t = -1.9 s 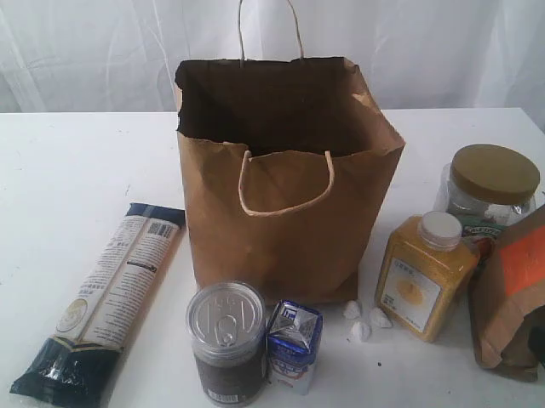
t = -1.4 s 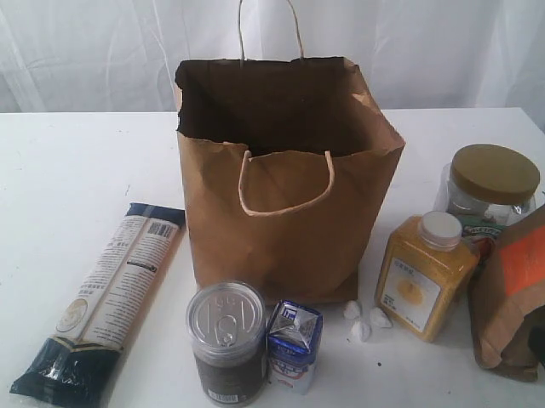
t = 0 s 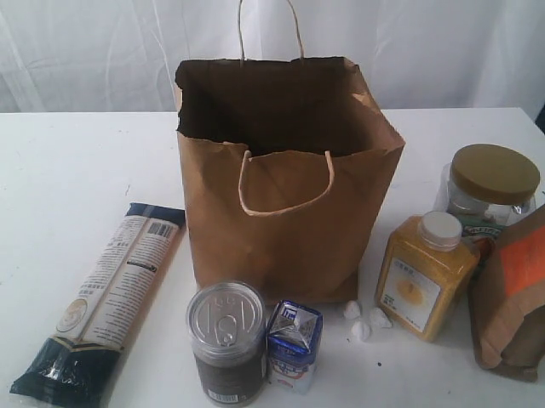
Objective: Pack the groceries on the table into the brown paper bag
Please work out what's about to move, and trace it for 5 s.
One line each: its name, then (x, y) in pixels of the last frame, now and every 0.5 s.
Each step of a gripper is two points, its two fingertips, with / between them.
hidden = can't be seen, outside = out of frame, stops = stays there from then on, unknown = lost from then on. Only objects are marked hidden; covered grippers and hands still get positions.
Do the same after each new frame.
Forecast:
clear nut jar with gold lid: (485, 211) (485, 211) (485, 211) (485, 211) (486, 211) (488, 212) (490, 212) (490, 212) (480, 208) (476, 208) (481, 178)
black robot gripper: outside (511, 96)/(543, 96) (487, 118)/(543, 119) (463, 141)/(543, 142) (450, 157)/(543, 159) (454, 164)/(543, 167) (457, 167)/(543, 171) (456, 172)/(543, 174) (442, 167)/(536, 170) (436, 166)/(533, 169) (437, 167)/(533, 170)

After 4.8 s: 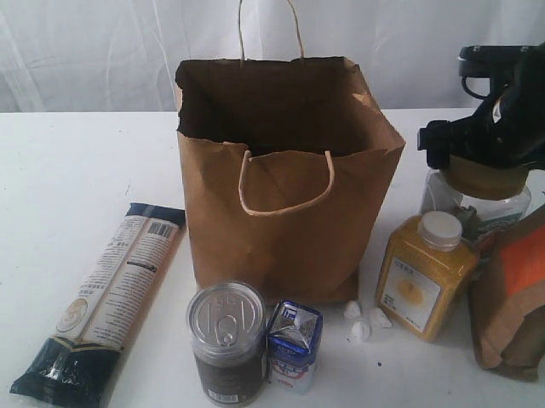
clear nut jar with gold lid: (476, 209) (488, 131) (501, 53) (425, 62) (349, 72) (287, 91) (284, 145) (287, 185) (288, 204) (293, 203) (295, 202)
black robot gripper: (437, 167)/(533, 170) outside outside outside outside (244, 28)/(328, 14) (241, 102)/(328, 81) (248, 151)/(334, 131) (251, 172)/(334, 150) (256, 168)/(345, 146) (267, 150)/(355, 125)

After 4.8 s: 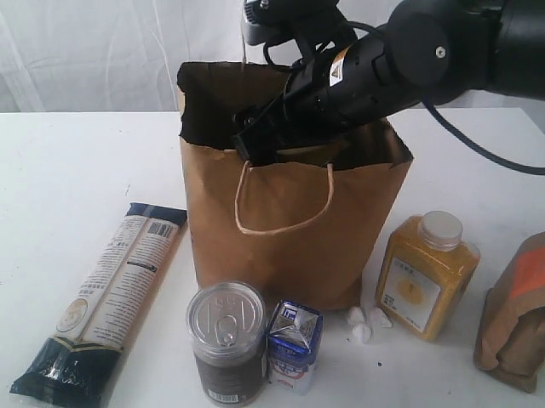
yellow grain bottle with white cap: (427, 276) (427, 276) (427, 276) (427, 276) (427, 276) (427, 276) (429, 272) (433, 266) (457, 179) (482, 19) (385, 73)
black robot gripper: (258, 166)/(352, 143) (281, 126)/(360, 99) (304, 86)/(368, 56) (347, 77)/(396, 46) (475, 192)/(502, 171) (490, 258)/(496, 220) (449, 269)/(461, 223) (419, 266)/(456, 229) (451, 225)/(485, 174) outside outside

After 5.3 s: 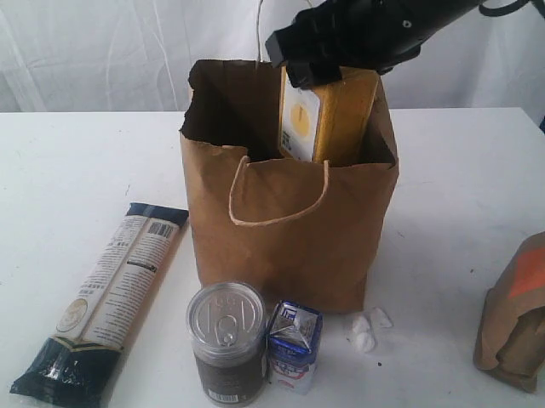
yellow grain bottle with white cap: (327, 105) (328, 122) (274, 116) (285, 107) (296, 97) (301, 91) (286, 105) (282, 115) (288, 94) (283, 115) (276, 141)
black robot gripper: (310, 87)/(349, 55) (308, 109)/(347, 75) (259, 105)/(294, 72) (265, 99)/(301, 64) (272, 93)/(308, 56) (271, 93)/(310, 53) (249, 121)/(295, 73) (246, 135)/(290, 85) (254, 113)/(297, 63) (254, 138)/(295, 82) (252, 169)/(292, 111)

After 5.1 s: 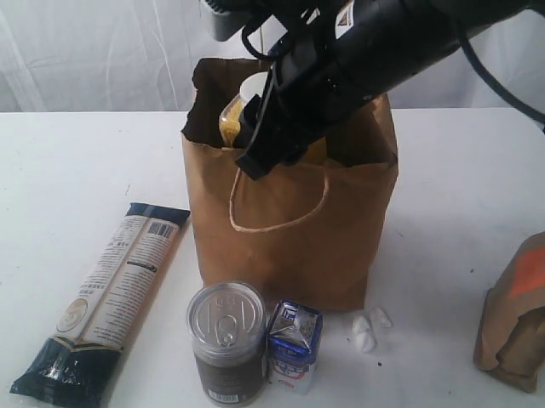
yellow grain bottle with white cap: (274, 146) (317, 104) (323, 116) (325, 119) (326, 118) stops
black robot gripper: (251, 174)/(291, 116) (298, 133)/(336, 81) (300, 135)/(341, 87) (297, 133)/(342, 88) (323, 111)/(372, 70) (372, 78)/(423, 41) (422, 44)/(473, 13) outside (434, 342)/(490, 265) (320, 371)/(368, 297) (255, 379)/(300, 305)

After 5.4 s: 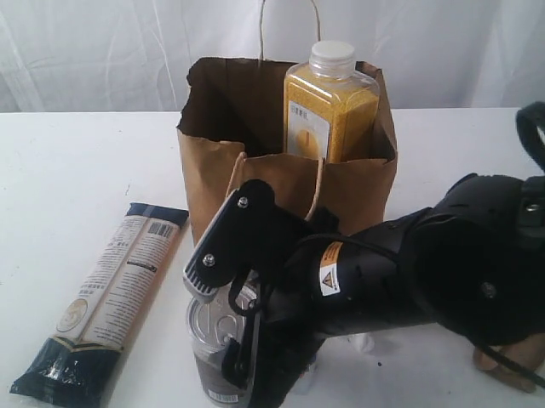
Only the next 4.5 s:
dark can with silver pull-tab lid: (227, 343) (227, 343) (227, 343) (227, 343) (229, 343) (215, 340) (190, 354) (171, 347) (194, 224) (217, 101)
black robot gripper: (232, 376)/(277, 299) (212, 362)/(263, 295) (208, 373)/(260, 306) (209, 386)/(258, 320) (209, 389)/(257, 326) (197, 382)/(245, 320) (175, 386)/(223, 329) (161, 371)/(207, 322) (184, 259)/(229, 203) (206, 147)/(250, 85)

